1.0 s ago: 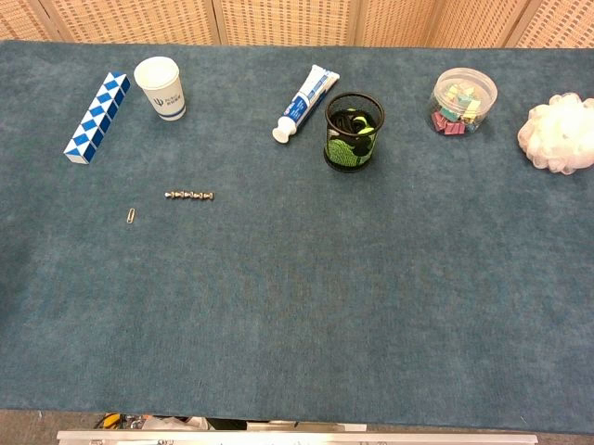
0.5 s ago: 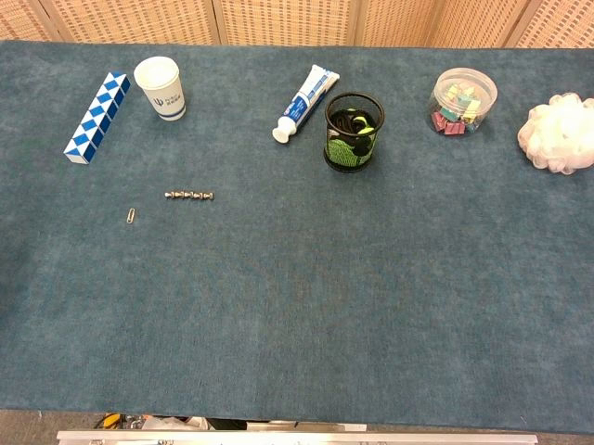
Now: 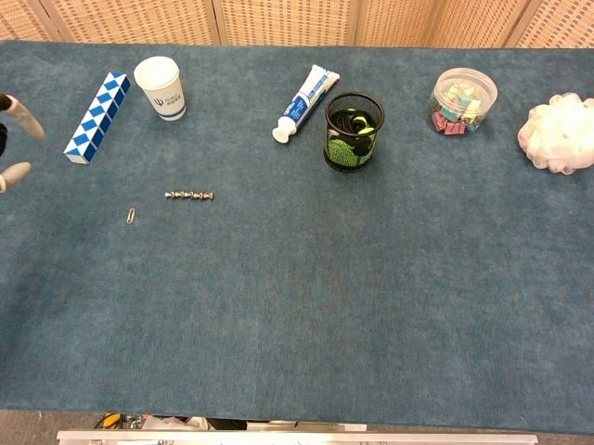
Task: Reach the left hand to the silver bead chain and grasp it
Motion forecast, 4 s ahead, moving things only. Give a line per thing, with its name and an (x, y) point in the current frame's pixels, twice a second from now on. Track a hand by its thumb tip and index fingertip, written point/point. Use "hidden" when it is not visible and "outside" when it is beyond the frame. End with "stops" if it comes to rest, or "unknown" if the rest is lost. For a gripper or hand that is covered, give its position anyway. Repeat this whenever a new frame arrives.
silver bead chain: (189, 196) (189, 196) (189, 196) (189, 196) (189, 196) (189, 196) (190, 192) (190, 185) (187, 180)
left robot hand: (29, 167)/(42, 136) (113, 183)/(131, 148) (151, 193)/(160, 170) (161, 199)/(164, 183) (169, 199)/(170, 187) (171, 199)/(171, 190) (172, 199)/(171, 191) (171, 194)/(169, 186) (167, 188)/(165, 181)

